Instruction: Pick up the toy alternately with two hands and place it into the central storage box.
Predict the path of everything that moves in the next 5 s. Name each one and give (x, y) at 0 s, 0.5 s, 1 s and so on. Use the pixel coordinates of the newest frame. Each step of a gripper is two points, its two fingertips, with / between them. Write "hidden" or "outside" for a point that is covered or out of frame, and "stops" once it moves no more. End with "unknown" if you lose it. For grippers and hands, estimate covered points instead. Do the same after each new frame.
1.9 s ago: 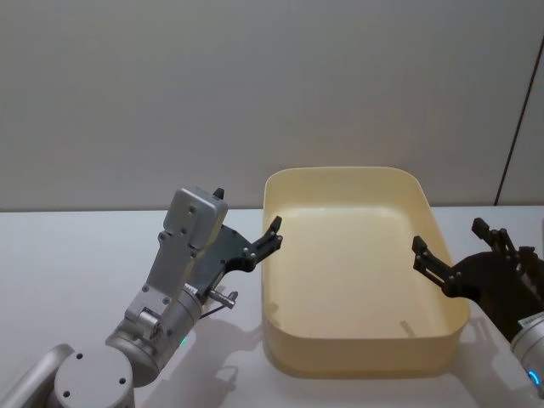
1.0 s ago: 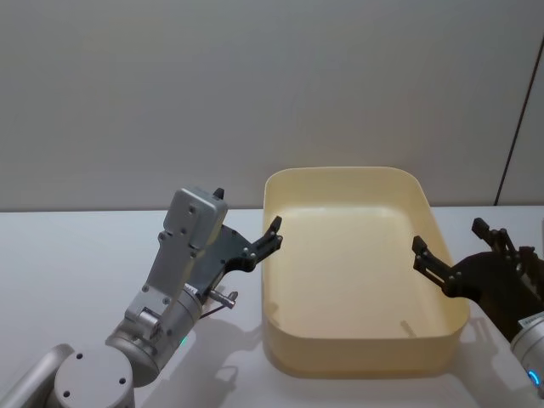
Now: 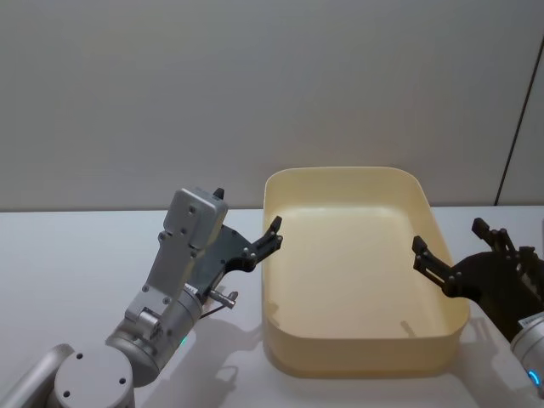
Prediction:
yellow toy cow: hidden hidden hidden (509, 299) (509, 299) (509, 299) (509, 299) (509, 299) (506, 294) (512, 253) (495, 195)
robot's right gripper: (417, 238)/(474, 220) (417, 238)/(474, 220) (430, 237)/(486, 217) (466, 254)/(525, 235) (506, 275)/outside (492, 296)/outside (479, 304)/(534, 291) (485, 301)/(520, 293) (492, 297)/(511, 293) (497, 257)/(518, 254) (486, 193)/(507, 190)

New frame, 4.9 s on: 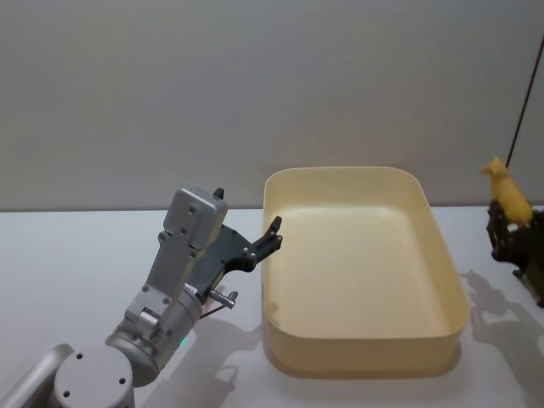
yellow toy cow: (508, 196) (444, 191) (379, 276) (366, 298) stops
black toy panther: (535, 275) hidden (535, 275) hidden hidden hidden (535, 275) (535, 275) (535, 275) (532, 271) (514, 233)
robot's right gripper: (495, 202)/(517, 199) (431, 193)/(450, 189) (371, 211)/(406, 200) (392, 202)/(443, 190) (465, 206)/(522, 198) (522, 233)/outside (535, 253)/outside (519, 269)/outside (514, 272)/outside (522, 271)/(538, 270) (503, 236)/(518, 235)

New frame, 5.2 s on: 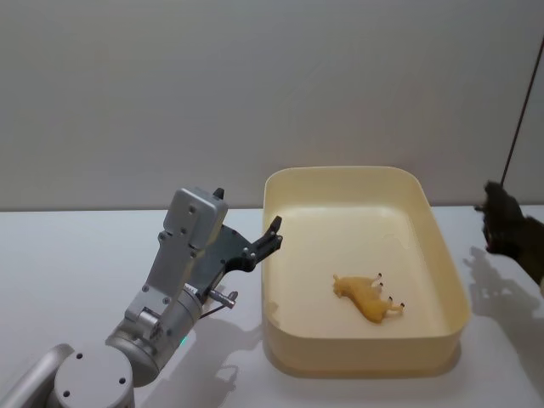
black toy panther: (503, 210) (447, 178) (388, 259) (398, 272) stops
robot's left gripper: (218, 193)/(273, 220) (218, 193)/(273, 220) (218, 193)/(273, 220) (218, 193)/(273, 220) (218, 193)/(273, 220) (219, 196)/(274, 223) (209, 203)/(265, 228) (197, 223)/(250, 245) (183, 244)/(233, 261) (178, 254)/(227, 265) (187, 259)/(217, 264)
robot's right gripper: (486, 205)/(500, 204) (432, 179)/(445, 177) (380, 193)/(403, 187) (363, 199)/(406, 187) (402, 198)/(452, 189) (418, 198)/(469, 190) (422, 198)/(474, 190) stops

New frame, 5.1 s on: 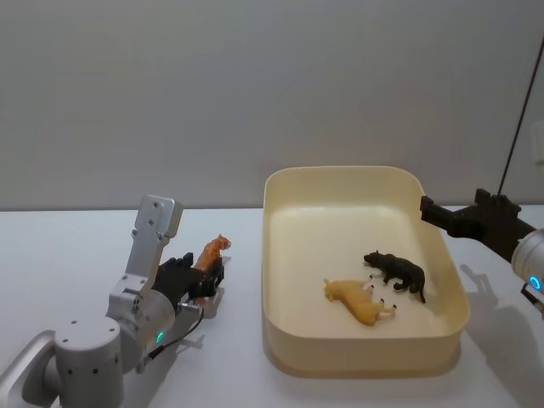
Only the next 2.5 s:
orange toy tiger: (208, 263) (207, 253) (212, 218) (237, 163) (282, 142) (309, 152)
robot's left gripper: (189, 260)/(214, 264) (195, 261)/(209, 263) (198, 222)/(213, 225) (224, 154)/(240, 156) (277, 141)/(292, 145) (301, 157)/(321, 163)

